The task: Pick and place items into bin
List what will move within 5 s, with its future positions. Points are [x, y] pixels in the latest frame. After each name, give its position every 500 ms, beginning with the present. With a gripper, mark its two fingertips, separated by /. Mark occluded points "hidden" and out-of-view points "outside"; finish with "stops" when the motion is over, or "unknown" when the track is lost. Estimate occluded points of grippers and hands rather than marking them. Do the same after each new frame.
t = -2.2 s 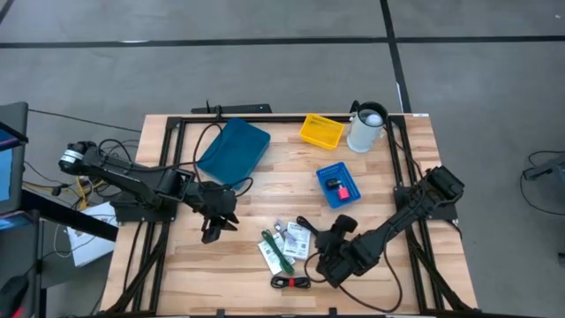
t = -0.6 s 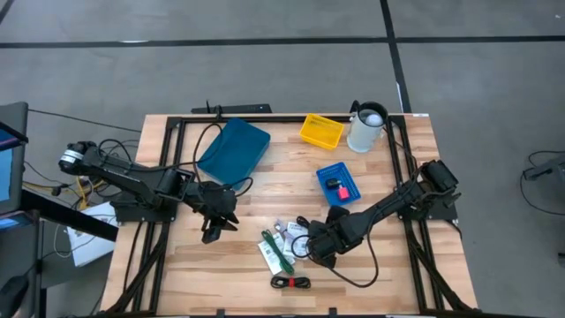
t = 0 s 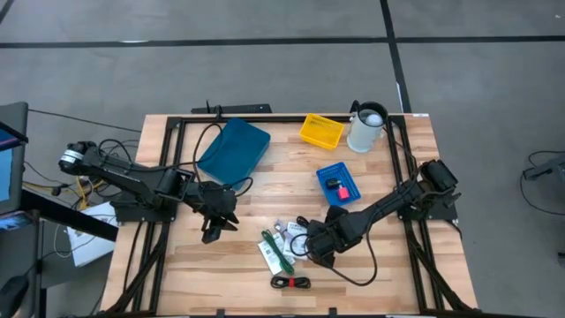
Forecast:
black coiled cable: [309, 227] [309, 227] [309, 227] [309, 228] [308, 232] [307, 229] [303, 219] [295, 216] [288, 214] [286, 215] [280, 218]
robot's left gripper: [237, 224]/[235, 230] [237, 224]/[235, 230] [237, 224]/[235, 230] [237, 224]/[235, 230] [237, 224]/[235, 230] [237, 224]/[235, 230] [239, 219]/[238, 225] [251, 200]/[251, 207] [260, 200]/[260, 207] [261, 196]/[260, 208] [270, 207]/[268, 220]
robot's right gripper: [321, 245]/[325, 231] [321, 246]/[325, 232] [321, 245]/[323, 231] [323, 245]/[326, 233] [325, 240]/[326, 237] [322, 239]/[324, 235] [322, 226]/[323, 222] [308, 222]/[310, 217] [306, 220]/[307, 215] [304, 220]/[305, 216] [293, 224]/[295, 220]

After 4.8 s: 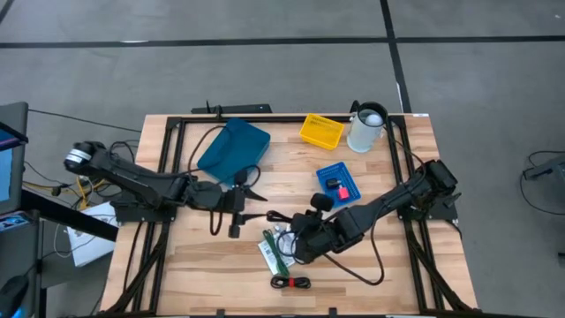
black coiled cable: [281, 218] [278, 217] [275, 216] [276, 210] [277, 204] [261, 180] [237, 147] [238, 161] stops
robot's left gripper: [266, 202]/[265, 215] [274, 209]/[272, 222] [277, 210]/[274, 222] [276, 215]/[275, 216] [276, 212]/[275, 213] [256, 181]/[257, 182] [235, 144]/[237, 147] [230, 135]/[236, 143] [234, 146]/[240, 156] [237, 157]/[242, 167] [238, 157]/[243, 166]
robot's right gripper: [296, 224]/[297, 220] [293, 222]/[294, 218] [290, 222]/[292, 218] [290, 223]/[292, 218] [288, 228]/[293, 211] [302, 229]/[309, 208] [304, 235]/[312, 215] [305, 240]/[313, 220] [305, 242]/[313, 222] [295, 252]/[301, 231] [287, 253]/[293, 233]

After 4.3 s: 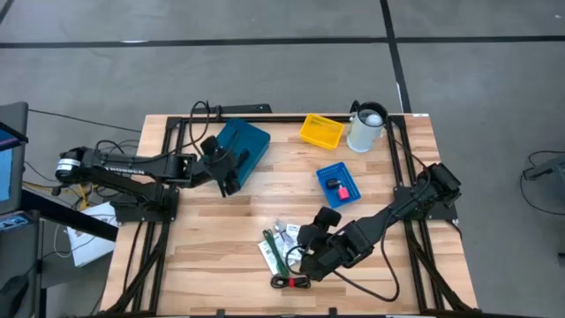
white coiled cable: [284, 233] [284, 233] [284, 233] [284, 233] [284, 233] [284, 233] [282, 228] [280, 223] [277, 217] [274, 214] [271, 213]
robot's left gripper: [236, 155]/[241, 165] [238, 157]/[243, 166] [238, 157]/[243, 166] [238, 157]/[243, 166] [238, 157]/[243, 166] [238, 157]/[243, 167] [238, 157]/[243, 167] [238, 157]/[243, 166] [239, 160]/[244, 170] [246, 170]/[249, 180] [247, 190]/[246, 201]
robot's right gripper: [299, 249]/[306, 228] [288, 255]/[294, 235] [286, 249]/[292, 229] [287, 248]/[292, 230] [286, 248]/[292, 230] [287, 245]/[292, 230] [289, 238]/[290, 237] [289, 236]/[290, 236] [288, 223]/[288, 223] [282, 216]/[282, 216] [283, 222]/[283, 221]

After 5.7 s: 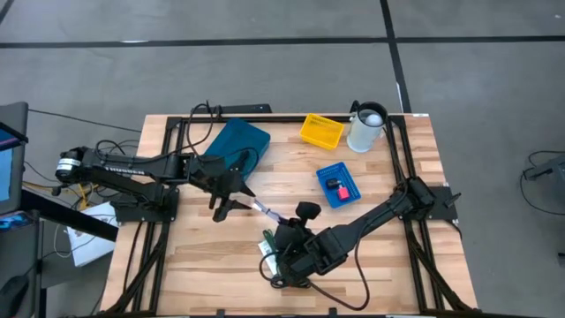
black coiled cable: [239, 161] [239, 161] [239, 161] [239, 161] [239, 161] [239, 161] [239, 161] [239, 161] [244, 167] stops
white coiled cable: [266, 211] [262, 210] [260, 206] [261, 204] [262, 203] [254, 169] [237, 139] [228, 144] stops
robot's left gripper: [254, 197]/[250, 208] [254, 197]/[250, 208] [252, 203]/[251, 204] [252, 201]/[252, 202] [252, 199]/[252, 199] [247, 170]/[247, 170] [228, 145]/[229, 145] [226, 141]/[228, 145] [228, 143]/[231, 149] stops
robot's right gripper: [279, 219]/[280, 219] [274, 217]/[274, 217] [273, 214]/[273, 213] [272, 216]/[273, 212] [271, 227]/[276, 212] [288, 237]/[293, 218] [292, 238]/[300, 221] [292, 240]/[299, 223] [281, 249]/[289, 231] [264, 244]/[274, 227] [259, 239]/[269, 224]

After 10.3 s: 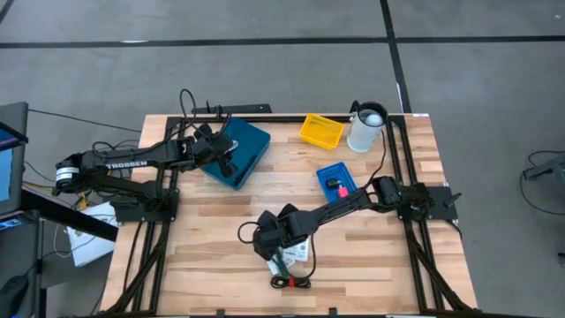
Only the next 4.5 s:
green coiled cable: [278, 255] [281, 257] [282, 258] [283, 258] [285, 256] [287, 254] [290, 251] [295, 248] [293, 238] hidden
white printed packet: [296, 242] [297, 242] [299, 242] [299, 242] [300, 241] [301, 240] [304, 238] [310, 233] stops
robot's right gripper: [265, 238]/[274, 225] [262, 239]/[271, 227] [262, 237]/[268, 228] [266, 236]/[273, 226] [269, 239]/[275, 230] [272, 237]/[277, 230] [273, 233]/[275, 231] [274, 232]/[274, 232] [269, 222]/[270, 221] [257, 185]/[257, 185]

